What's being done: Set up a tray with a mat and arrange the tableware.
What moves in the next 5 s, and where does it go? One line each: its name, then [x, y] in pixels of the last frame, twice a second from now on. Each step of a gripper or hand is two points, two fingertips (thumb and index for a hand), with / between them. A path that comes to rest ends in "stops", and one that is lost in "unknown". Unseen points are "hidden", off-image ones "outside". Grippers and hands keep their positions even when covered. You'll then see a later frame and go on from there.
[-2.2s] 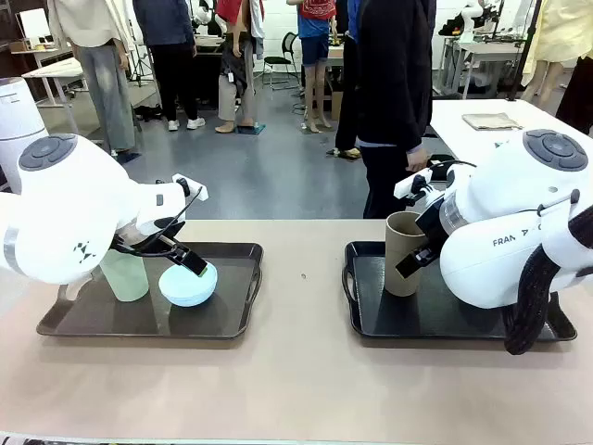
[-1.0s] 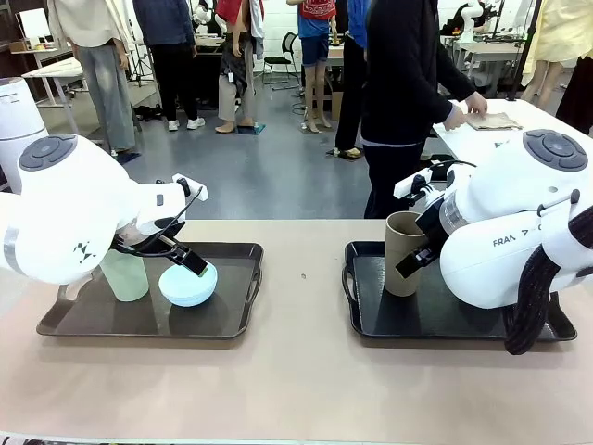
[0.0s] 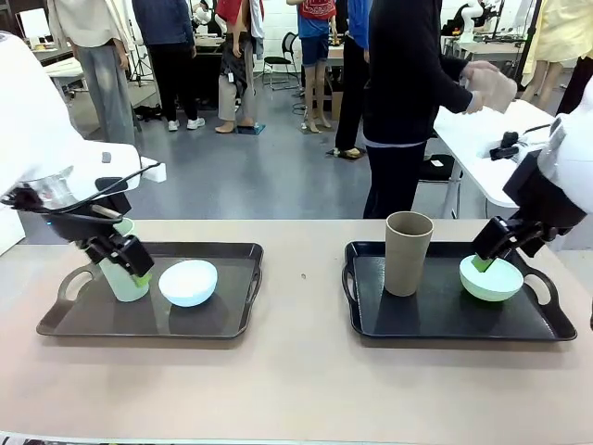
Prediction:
beige cloth mat: [492, 90] [482, 84] [473, 78] [463, 72] [399, 75] [396, 86] [404, 103] [421, 122] [435, 144] [447, 160] [459, 170]
hand on the left: [482, 98]/[479, 108] [471, 88]/[468, 98] [460, 78]/[456, 88] [449, 68]/[445, 78] [384, 71]/[376, 83] [378, 79]/[370, 90] [385, 94]/[376, 104] [398, 113]/[390, 123] [406, 133]/[397, 145] [414, 149]/[404, 159] [425, 159]/[413, 168]
hand on the right: [478, 71]/[496, 72] [475, 67]/[491, 71] [473, 63]/[486, 70] [470, 59]/[482, 69] [414, 58]/[420, 73] [414, 72]/[418, 86] [426, 88]/[428, 103] [445, 105]/[447, 121] [460, 123]/[466, 137] [476, 139]/[483, 156] [491, 148]/[497, 165]
robot's left gripper: [138, 284]/[98, 261] [128, 267]/[98, 266] [90, 240]/[78, 273] [99, 222]/[90, 264] stops
robot's right gripper: [526, 255]/[480, 268] [557, 279]/[538, 267] outside outside [581, 310]/[591, 259] stops

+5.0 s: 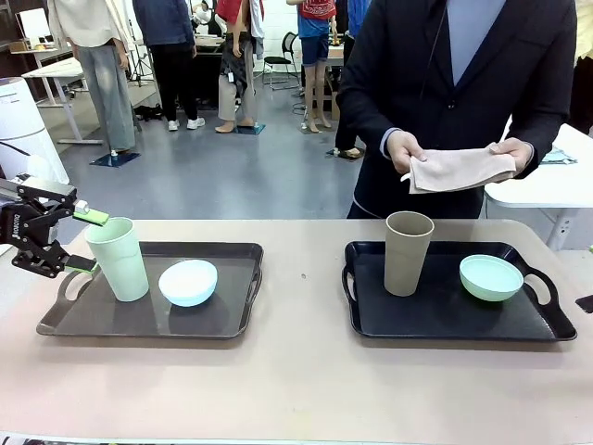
beige cloth mat: [459, 170] [460, 166] [445, 161] [430, 157] [417, 152] [414, 150] [407, 154] [402, 148] [396, 141] [389, 133] [383, 125]
hand on the left: [425, 159]/[413, 168] [425, 153]/[413, 164] [425, 137]/[416, 148] [425, 121]/[419, 132] [424, 106]/[421, 118] [420, 102]/[421, 115] [415, 107]/[411, 120] [383, 95]/[378, 106] [375, 78]/[371, 88] [385, 58]/[382, 68] [394, 37]/[394, 47]
hand on the right: [491, 148]/[497, 165] [492, 145]/[498, 161] [477, 149]/[482, 165] [462, 153]/[466, 168] [447, 146]/[450, 160] [434, 108]/[431, 117] [425, 105]/[427, 114] [438, 95]/[442, 103] [440, 86]/[442, 95] [433, 77]/[432, 88] [426, 69]/[422, 81]
robot's left gripper: [101, 224]/[91, 268] [101, 224]/[91, 268] [101, 224]/[91, 268] [122, 208]/[108, 243] [262, 163]/[231, 160] [231, 153]/[203, 159] [307, 203]/[290, 187] [321, 214]/[307, 197] [353, 278]/[357, 252] [354, 273]/[356, 247] [361, 265]/[361, 237]
robot's right gripper: [582, 308]/[591, 258] [582, 308]/[591, 258] [582, 308]/[591, 258] [576, 299]/[576, 255] [584, 216]/[546, 193] [579, 215]/[542, 193] [544, 227]/[499, 214] [540, 234]/[494, 222] [541, 261]/[494, 253] [534, 260]/[489, 252] [536, 273]/[493, 268]

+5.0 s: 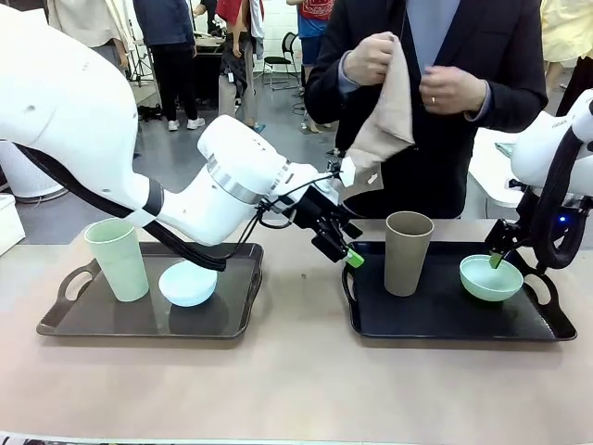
tall brown cup: [406, 253] [407, 253] [410, 253] [416, 255] [418, 253] [418, 250] [410, 246] [405, 243] [405, 236] [405, 221] [404, 202]
light green bowl: [491, 277] [491, 277] [491, 277] [491, 277] [491, 277] [488, 277] [488, 274] [487, 273] [488, 268] [494, 251] [511, 227]
beige cloth mat: [383, 125] [401, 152] [404, 159] [411, 155] [425, 145] [421, 138] [423, 127] [427, 112] [428, 108] [431, 127] [439, 183]
hand on the left: [394, 37]/[394, 47] [424, 69]/[422, 79] [427, 84]/[425, 94] [430, 74]/[427, 86] [425, 54]/[423, 65] [387, 47]/[388, 57] [355, 43]/[357, 53] [344, 32]/[348, 44] [344, 28]/[349, 40] [345, 58]/[350, 70] [349, 151]/[351, 163]
hand on the right: [426, 69]/[422, 81] [429, 70]/[427, 87] [431, 88]/[431, 98] [439, 80]/[438, 87] [449, 61]/[447, 69] [487, 50]/[486, 59] [516, 43]/[521, 53] [526, 32]/[533, 41] [529, 28]/[535, 36] [533, 57]/[537, 67] [547, 150]/[550, 162]
robot's left gripper: [361, 265]/[361, 237] [376, 277]/[378, 249] [392, 277]/[393, 249] [407, 279]/[409, 250] [421, 273]/[421, 263] [421, 272]/[421, 260] [410, 270]/[410, 247] [408, 262]/[408, 257] [408, 259]/[408, 254] [405, 242]/[403, 221] [403, 194]/[400, 171]
robot's right gripper: [536, 273]/[493, 268] [531, 274]/[489, 271] [531, 283]/[489, 281] [526, 287]/[485, 285] [515, 292]/[486, 291] [505, 291]/[493, 291] [499, 291]/[499, 291] [509, 278]/[501, 278] [507, 280]/[505, 280] [515, 250]/[513, 250] [557, 198]/[554, 198]

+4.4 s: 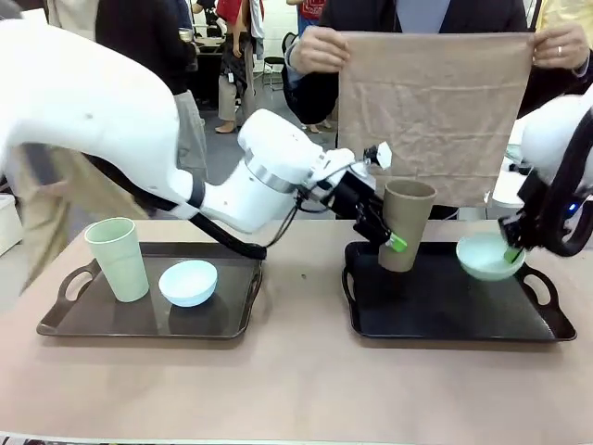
tall brown cup: [405, 224] [405, 205] [404, 187] [406, 176] [406, 176] [406, 176] [406, 176] [406, 178] [407, 196] [411, 230] [410, 249]
light green bowl: [490, 256] [508, 232] [525, 208] [533, 197] [533, 197] [533, 197] [533, 197] [533, 197] [524, 211] [504, 245] [497, 270]
beige cloth mat: [429, 116] [437, 172] [446, 227] [455, 281] [461, 301] stops
hand on the left: [345, 39]/[349, 51] [348, 132]/[350, 144] [352, 226]/[352, 237] [358, 296]/[358, 313] [365, 293]/[361, 324] [341, 235]/[345, 248] [319, 185]/[326, 195] [318, 172]/[325, 182] [342, 178]/[352, 196] outside outside
hand on the right: [530, 39]/[535, 48] [544, 131]/[548, 143] [559, 224]/[561, 238] [565, 289]/[571, 311] [565, 288]/[550, 309] [570, 237]/[549, 249] outside [459, 162]/[456, 171] [437, 189]/[436, 201] [450, 212]/[454, 221] [455, 203]/[456, 213]
robot's left gripper: [406, 251]/[403, 230] [404, 193]/[401, 171] [404, 212]/[401, 191] [407, 206]/[404, 184] [407, 205]/[404, 184] [407, 205]/[404, 184] [407, 205]/[404, 184] [407, 205]/[404, 184] [405, 235]/[404, 212] [410, 256]/[412, 231] [409, 276]/[412, 250]
robot's right gripper: [510, 264]/[508, 264] [557, 197]/[554, 197] [549, 208]/[547, 207] [549, 206]/[547, 206] [549, 206]/[547, 206] [549, 206]/[547, 206] [549, 206]/[547, 206] [549, 206]/[547, 206] [538, 225]/[535, 224] [523, 250]/[520, 249] [514, 280]/[512, 280]

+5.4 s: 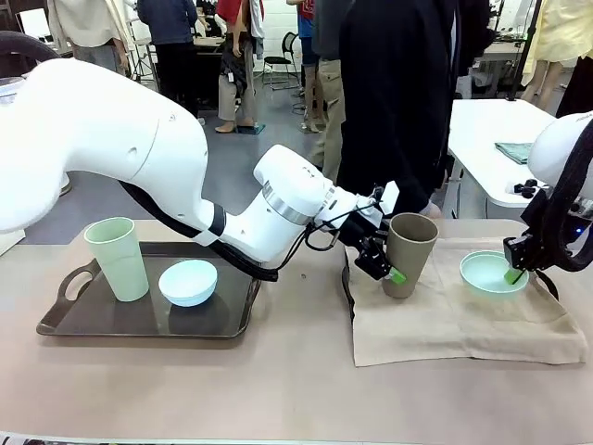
teal cloth mat: [535, 153] [535, 153] [535, 153] [535, 153] [536, 151] [517, 130] [511, 123] [504, 111] [424, 105] [341, 105] [283, 118]
hand on the left: [439, 213]/[434, 222] [479, 169]/[473, 181] [519, 148]/[514, 159] [537, 155]/[533, 164] [534, 151]/[530, 162] [559, 98]/[554, 110] [534, 83]/[530, 95] [521, 69]/[519, 77] [415, 86]/[414, 97] [324, 86]/[321, 100] [265, 92]/[263, 106]
hand on the right: outside outside outside [506, 120]/[511, 126] [521, 133]/[532, 140] [539, 89]/[549, 95] [510, 74]/[522, 78] [508, 67]/[519, 70] [430, 61]/[438, 72] [350, 63]/[356, 76] [293, 77]/[299, 88]
robot's left gripper: [405, 281]/[409, 255] [406, 283]/[411, 253] [398, 277]/[402, 248] [364, 269]/[368, 242] [366, 235]/[363, 210] [362, 251]/[361, 226] [362, 248]/[360, 225] [286, 211]/[269, 200] [218, 204]/[187, 197] [185, 175]/[151, 191] [23, 115]/[44, 166]
robot's right gripper: [512, 283]/[509, 283] [529, 282]/[493, 279] [545, 272]/[510, 270] [587, 261]/[547, 263] outside/[583, 250] outside/[579, 256] outside/[583, 250] outside/[580, 241] outside/[556, 242] [572, 236]/[545, 232] [571, 211]/[579, 162]

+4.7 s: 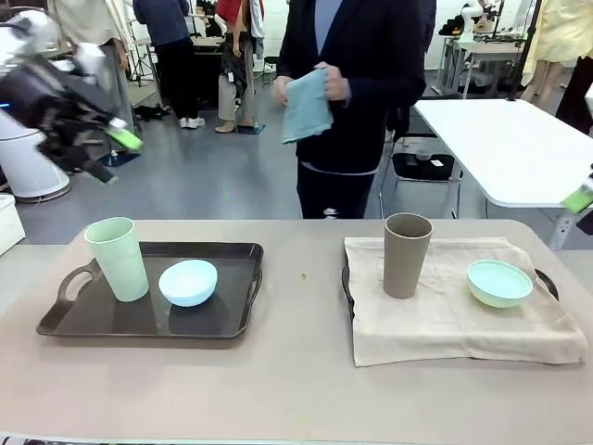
teal cloth mat: [307, 107] [268, 125] [229, 144] [190, 162] [181, 166] [172, 171] [169, 173] [172, 174] [184, 172] [186, 160] [170, 130]
hand on the left: [291, 82]/[287, 95] [248, 99]/[246, 114] [206, 116]/[206, 132] [163, 133]/[165, 150] [151, 136]/[154, 154] [139, 140]/[143, 159] [134, 140]/[138, 159] [136, 138]/[140, 154] [155, 126]/[157, 140] [166, 114]/[169, 131] [145, 125]/[168, 142]
hand on the right: [317, 66]/[322, 78] [277, 85]/[283, 95] [237, 104]/[243, 113] [196, 122]/[203, 131] [186, 124]/[194, 132] [176, 126]/[185, 132] [175, 130]/[186, 135] [182, 136]/[194, 139] [184, 128]/[192, 134] [175, 102]/[172, 112] [177, 80]/[165, 90]
robot's left gripper: [129, 147]/[109, 179] outside/[27, 169] [1, 159]/[18, 207] [7, 140]/[26, 189] [8, 144]/[27, 192] [8, 144]/[27, 192] [8, 144]/[27, 192] [8, 144]/[27, 192] [8, 144]/[27, 192] [9, 107]/[18, 142] outside
robot's right gripper: [580, 231]/[566, 209] [567, 213]/[573, 162] outside outside outside outside outside outside outside [537, 182]/[540, 125] [381, 124]/[356, 67]

